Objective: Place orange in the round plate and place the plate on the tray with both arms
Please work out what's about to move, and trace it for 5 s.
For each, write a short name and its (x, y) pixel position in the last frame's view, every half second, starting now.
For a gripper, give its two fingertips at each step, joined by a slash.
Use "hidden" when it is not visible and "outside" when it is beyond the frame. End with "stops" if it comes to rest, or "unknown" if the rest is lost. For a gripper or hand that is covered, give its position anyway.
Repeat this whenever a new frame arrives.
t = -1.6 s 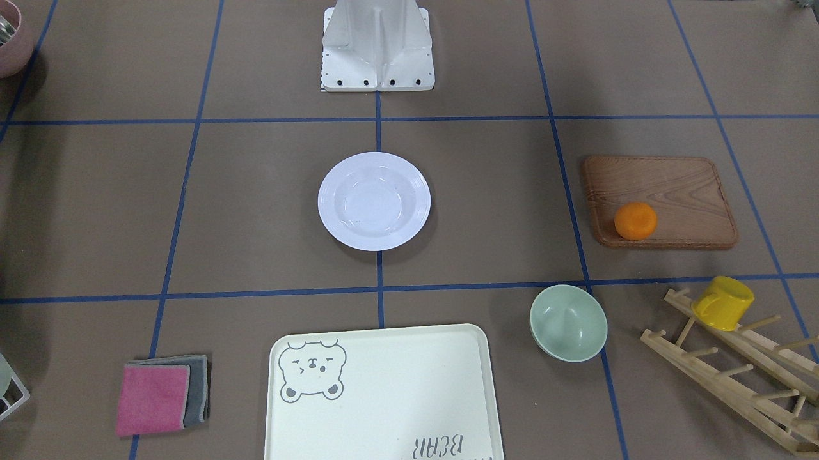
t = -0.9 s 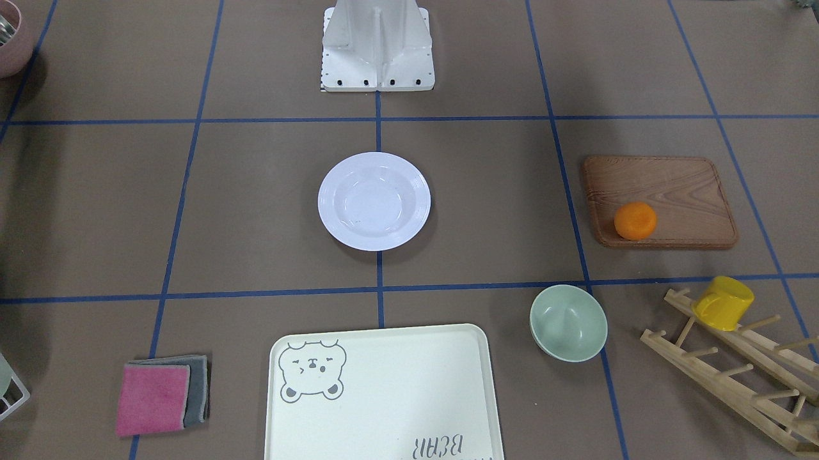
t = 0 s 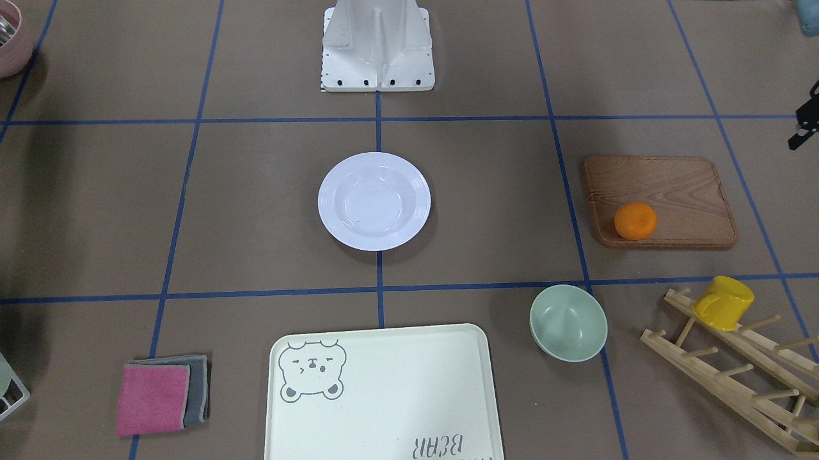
orange: (635, 221) (635, 221) (635, 221) (634, 221) (633, 222) (600, 218) (524, 210) (448, 201) (395, 199) (372, 202) (367, 203)
robot's left gripper: outside/(794, 147) (743, 192)/(695, 181) (677, 219)/(633, 214) (660, 224)/(616, 220) (656, 226)/(613, 222) (637, 222)/(601, 216) (568, 219)/(530, 215) (471, 201)/(432, 202) (407, 202)/(370, 206) (392, 209)/(357, 211) (398, 206)/(353, 205)
robot's right gripper: outside outside outside outside outside outside outside outside (15, 200)/outside (22, 199)/outside (29, 199)/outside

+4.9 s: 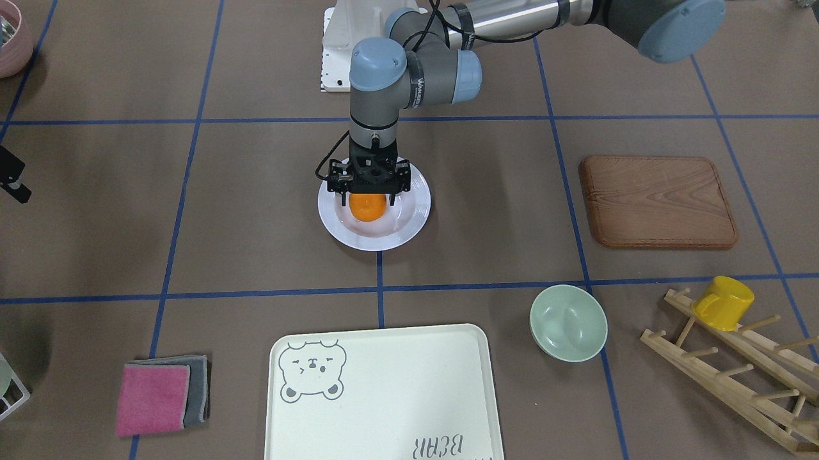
orange: (367, 203) (368, 203) (368, 202) (369, 202) (369, 202) (369, 202) (369, 202) (370, 203) (371, 206) (368, 218) (364, 233)
robot's left gripper: (393, 207)/(349, 208) (472, 207)/(422, 204) (668, 222)/(610, 211) outside/(801, 189) outside outside outside stops
robot's right gripper: (26, 199)/outside (64, 197)/(15, 204) (134, 178)/(106, 184) (230, 154)/(212, 159) (275, 145)/(263, 147) (312, 147)/(303, 146) (337, 151)/(325, 150) (351, 161)/(340, 160) (353, 177)/(344, 175) (348, 186)/(346, 185) (345, 188)/(344, 188)

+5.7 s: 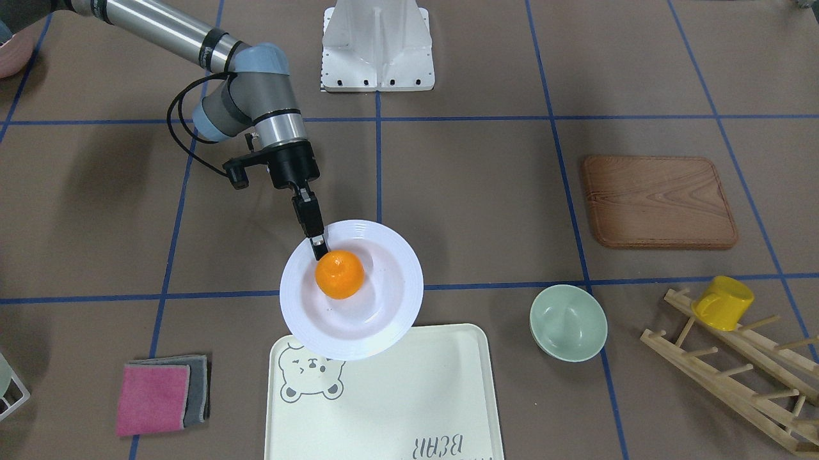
orange: (339, 273) (349, 339) (372, 392) (395, 399) (399, 391) (390, 373) (386, 366) stops
white round plate: (352, 289) (363, 348) (371, 394) stops
robot's right gripper: (322, 255)/(322, 255) (333, 317)/(332, 316) (349, 357)/(348, 355) (360, 357)/(354, 349) (348, 314)/(314, 298) (245, 292)/(191, 283) (44, 271)/outside outside outside stops

